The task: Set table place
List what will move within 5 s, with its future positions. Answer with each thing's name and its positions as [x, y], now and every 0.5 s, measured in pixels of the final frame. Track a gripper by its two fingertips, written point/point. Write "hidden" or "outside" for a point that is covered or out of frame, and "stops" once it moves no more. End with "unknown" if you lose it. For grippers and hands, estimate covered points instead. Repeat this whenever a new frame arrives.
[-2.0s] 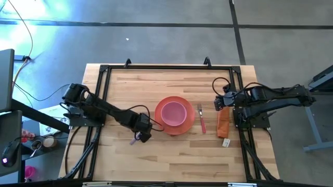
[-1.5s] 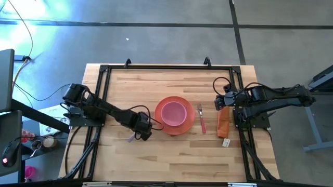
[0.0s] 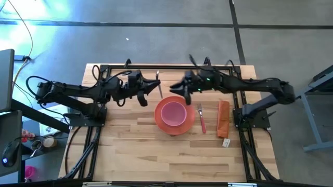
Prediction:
spoon with lavender handle: [159, 85] [159, 87] [160, 88] [159, 90] [159, 92] [158, 88] [161, 84] [168, 71] [174, 85] hidden hidden
robot's left gripper: [160, 82]/[160, 82] [161, 83]/[161, 83] [162, 87]/[162, 87] [160, 90]/[160, 90] [160, 88]/[160, 88] [160, 86]/[160, 86] [161, 88]/[161, 88] [161, 87]/[161, 92] [163, 89]/[162, 97] [150, 81]/[151, 87] [146, 81]/[146, 88]
robot's right gripper: [170, 90]/[171, 88] [160, 92]/[160, 89] [171, 103]/[169, 100] [166, 99]/[164, 98] [163, 101]/[161, 99] [163, 107]/[160, 106] [157, 101]/[157, 101] [167, 82]/[167, 82] [193, 85]/[193, 85] [187, 109]/[187, 109] [187, 115]/[187, 115]

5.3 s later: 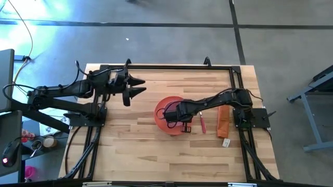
robot's left gripper: [146, 83]/[146, 89] [146, 83]/[146, 89] [146, 84]/[146, 90] [146, 86]/[146, 92] [146, 85]/[146, 92] [146, 86]/[146, 92] [143, 91]/[145, 94] [159, 100]/[159, 100] [165, 101]/[165, 101] [167, 103]/[167, 103] [162, 95]/[162, 95]
robot's right gripper: [187, 117]/[187, 117] [188, 119]/[188, 119] [186, 114]/[186, 114] [186, 111]/[187, 109] [190, 113]/[190, 110] [194, 114]/[194, 111] [184, 97]/[185, 95] [194, 84]/[194, 84] [204, 77]/[204, 77] stops

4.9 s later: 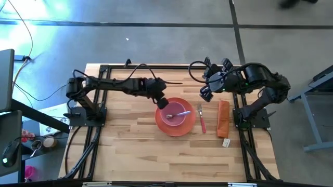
robot's left gripper: [165, 94]/[165, 94] [161, 98]/[161, 98] [163, 103]/[163, 103] [166, 106]/[166, 106] [162, 105]/[162, 105] [157, 92]/[157, 92] [143, 91]/[143, 91] [143, 99]/[143, 99] [135, 102]/[135, 102] [131, 105]/[131, 105] [131, 105]/[131, 105]
robot's right gripper: [204, 76]/[204, 76] [210, 74]/[210, 74] [211, 74]/[211, 74] [212, 74]/[212, 74] [215, 72]/[215, 72] [225, 85]/[225, 85] [227, 88]/[227, 88] [225, 91]/[225, 91] [222, 92]/[222, 92] [212, 101]/[212, 101] [211, 102]/[211, 102]

